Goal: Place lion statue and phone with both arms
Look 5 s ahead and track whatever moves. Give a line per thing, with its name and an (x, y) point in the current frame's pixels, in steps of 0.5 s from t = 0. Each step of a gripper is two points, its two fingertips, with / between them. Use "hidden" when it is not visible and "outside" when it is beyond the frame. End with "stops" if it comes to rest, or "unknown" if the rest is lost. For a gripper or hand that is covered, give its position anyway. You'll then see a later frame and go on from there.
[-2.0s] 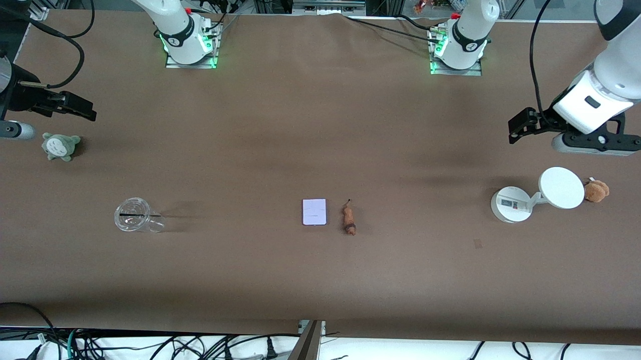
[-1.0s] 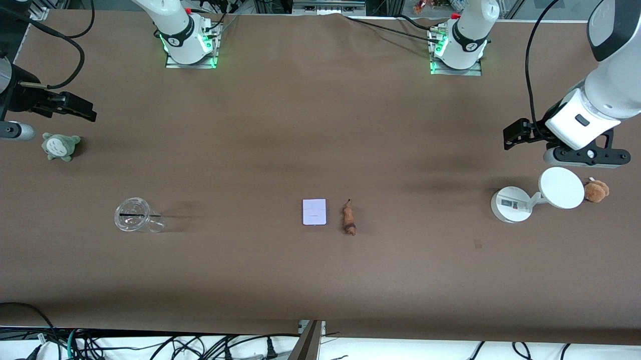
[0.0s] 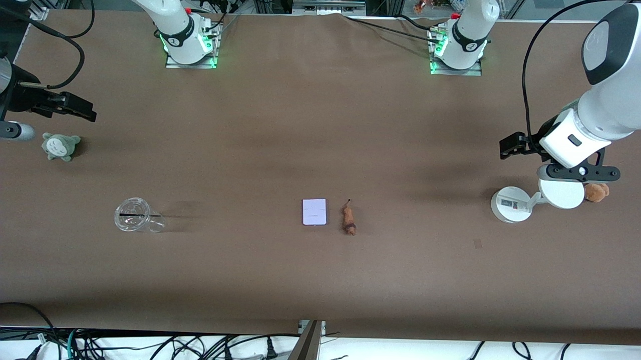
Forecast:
robot's left gripper: (503, 155)/(541, 158) (503, 155)/(541, 158) (503, 155)/(541, 157) (503, 155)/(541, 157) (505, 156)/(543, 158) (528, 163)/(568, 163) (517, 169)/(554, 169) (461, 183)/(493, 178) (386, 208)/(414, 200) (364, 225)/(388, 211) (337, 226)/(361, 215)
robot's right gripper: (54, 114)/(93, 118) (54, 114)/(93, 118) (53, 114)/(93, 118) (53, 114)/(92, 118) (53, 114)/(92, 118) (53, 114)/(92, 118) (54, 116)/(94, 120) (66, 128)/(104, 131) (73, 133)/(110, 136) (73, 134)/(110, 136) (96, 153)/(132, 154)

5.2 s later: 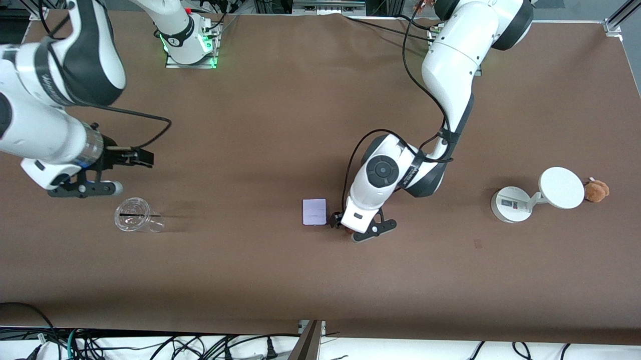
lavender folded phone: (314, 212) (314, 212) (314, 212) (314, 212) (314, 212) (314, 212) (314, 212) (314, 213) (314, 213) (280, 224) (245, 232)
robot's left gripper: (336, 225)/(361, 216) (337, 222)/(360, 218) (346, 224)/(356, 223) (401, 245)/(413, 245) (432, 222)/(443, 222) (468, 208)/(479, 208) (467, 205)/(477, 205) (463, 203)/(478, 204) (467, 196)/(496, 197) (509, 155)/(550, 155) (533, 131)/(578, 130)
robot's right gripper: (113, 165)/(148, 164) (165, 187)/(198, 188) (200, 190)/(231, 194) (234, 194)/(263, 199) (280, 195)/(308, 198) (298, 206)/(324, 207) (300, 210)/(326, 210) (302, 211)/(328, 212) (304, 213)/(326, 214) (287, 221)/(310, 222) (228, 232)/(252, 232)

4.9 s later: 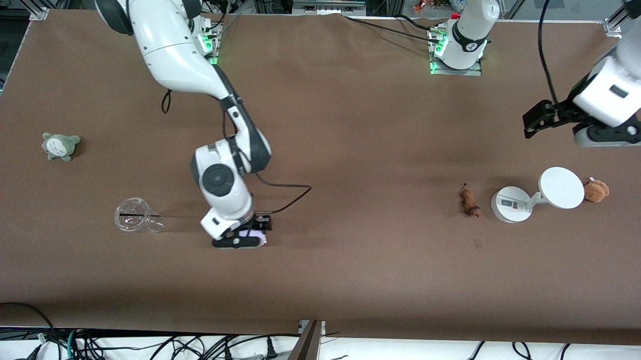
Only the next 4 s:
lavender folded phone: (253, 232) (217, 230) (193, 229) stops
robot's left gripper: (526, 135)/(571, 134) (543, 128)/(585, 126) (542, 119)/(583, 117) (547, 120)/(589, 117) (544, 117)/(586, 114) stops
robot's right gripper: (240, 232)/(264, 231) (194, 230)/(218, 230) (180, 228)/(203, 227) (177, 226)/(200, 226) (176, 228)/(195, 227) (184, 232)/(213, 230) (133, 212)/(167, 213) (89, 160)/(126, 163) (67, 129)/(104, 131)

